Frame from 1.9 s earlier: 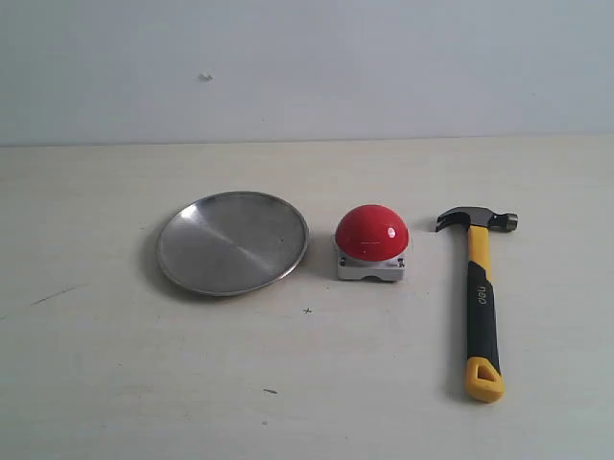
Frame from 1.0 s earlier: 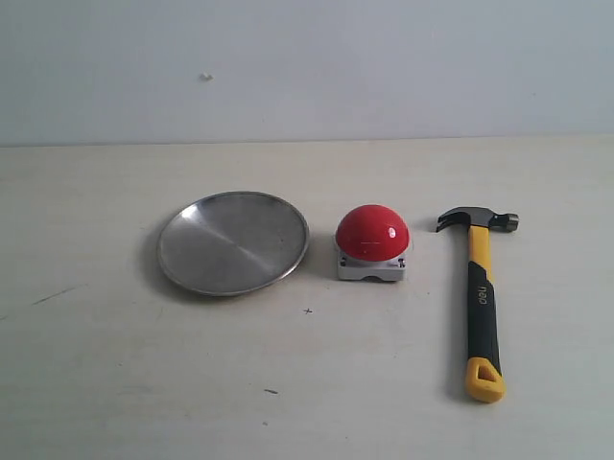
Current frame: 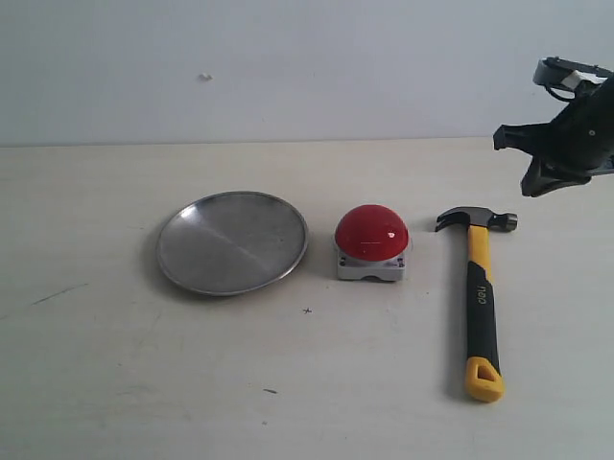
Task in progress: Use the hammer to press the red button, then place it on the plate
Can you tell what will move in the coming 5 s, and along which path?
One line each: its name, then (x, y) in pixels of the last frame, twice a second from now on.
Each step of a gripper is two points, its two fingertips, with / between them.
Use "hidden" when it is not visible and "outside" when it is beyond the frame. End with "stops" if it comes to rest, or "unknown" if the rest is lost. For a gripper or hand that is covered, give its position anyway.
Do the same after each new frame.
robot's right gripper: (524, 190)/(529, 191) (500, 211)/(520, 215) (465, 213)/(502, 219) (458, 198)/(497, 203) (457, 194)/(496, 200) (457, 194)/(496, 200) (452, 176)/(490, 182) (456, 235)/(494, 240) (460, 236)/(498, 243) (456, 245)/(494, 252) (458, 241)/(486, 247)

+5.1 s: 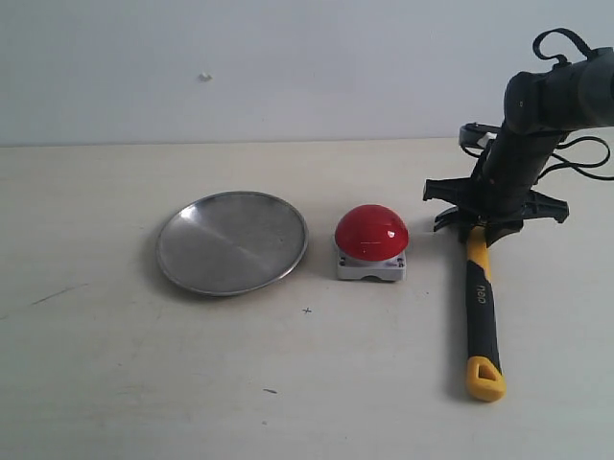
yellow and black claw hammer: (481, 299) (483, 299) (491, 301) (495, 312) (484, 305) (462, 291) (411, 260) (415, 265) (412, 264) (397, 257) (388, 253)
robot's right gripper: (460, 242)/(484, 246) (457, 238)/(484, 241) (457, 241)/(482, 241) (446, 237)/(470, 238) (469, 224)/(489, 231) (470, 191)/(479, 206) (465, 192)/(472, 210) (470, 183)/(478, 200) (473, 182)/(482, 198) (446, 177)/(454, 193) (447, 172)/(455, 189)

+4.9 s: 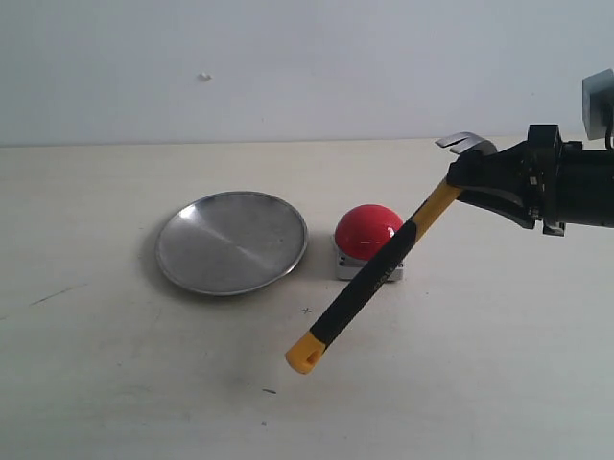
yellow and black claw hammer: (388, 253) (386, 254) (371, 259) (328, 256) (331, 255) (333, 255) (334, 254) (334, 255) (334, 254) (330, 246) (332, 248)
robot's left gripper: outside outside (161, 194)/(180, 206) (204, 240)/(225, 271) (247, 266)/(271, 306) (258, 275)/(282, 322) (286, 293)/(309, 348) (297, 298)/(323, 346) (300, 288)/(328, 333) (309, 303)/(322, 322) (305, 301)/(327, 330)
robot's right gripper: (447, 172)/(455, 189) (447, 172)/(455, 189) (435, 175)/(443, 192) (381, 161)/(390, 177) (381, 160)/(391, 175) (382, 161)/(392, 176) stops

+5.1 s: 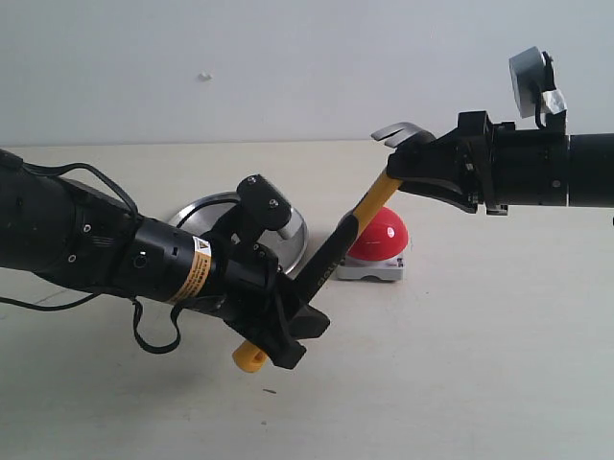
yellow and black claw hammer: (332, 248) (331, 248) (332, 249) (340, 246) (346, 249) (349, 252) (344, 250) (339, 241) (333, 229) (327, 219) (320, 217)
robot's left gripper: (305, 301)/(327, 331) (310, 308)/(324, 324) (312, 309)/(325, 325) (315, 301)/(328, 318) (317, 298)/(331, 315) (318, 296)/(331, 313) (314, 295)/(328, 311) (313, 291)/(327, 305) (309, 267)/(325, 279) (306, 266)/(323, 277) (305, 266)/(322, 275)
robot's right gripper: (385, 163)/(396, 178) (385, 163)/(396, 178) (385, 163)/(396, 179) (383, 170)/(397, 190) (386, 202)/(403, 221) (383, 206)/(407, 229) (387, 222)/(413, 244) (401, 248)/(427, 259) (508, 281)/(509, 281) outside outside

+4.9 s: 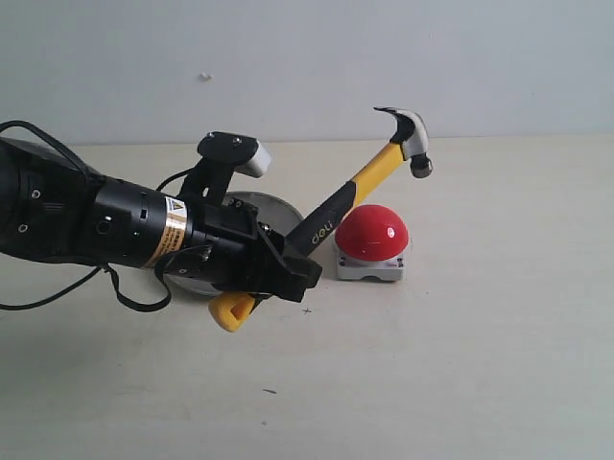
yellow and black claw hammer: (324, 218) (302, 212) (288, 181) (282, 156) (261, 155) (244, 189) (308, 225) (323, 225) (333, 215) (315, 149) (213, 173)
robot's left gripper: (305, 266)/(322, 275) (288, 257)/(306, 264) (280, 229)/(301, 232) (278, 214)/(299, 223) (229, 186)/(251, 197) (180, 243)/(201, 257) (289, 277)/(316, 286) (294, 247)/(321, 257) (309, 295)/(333, 305) (310, 166)/(338, 171) (227, 220)/(243, 211)

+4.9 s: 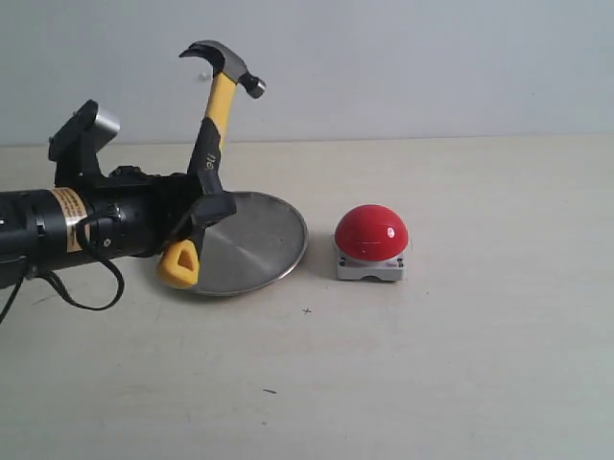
yellow and black claw hammer: (206, 163) (239, 215) (222, 212) (218, 226) (215, 235) (218, 237) (218, 238) (220, 242) (237, 242) (240, 239) (233, 237)
robot's left gripper: (219, 211)/(236, 202) (252, 254)/(265, 245) (238, 249)/(251, 238) (232, 268)/(245, 256) (231, 270)/(243, 258) (233, 271)/(246, 259) (235, 270)/(251, 253) (242, 276)/(259, 258) (255, 279)/(268, 268) (255, 268)/(267, 254) (246, 271)/(257, 256)

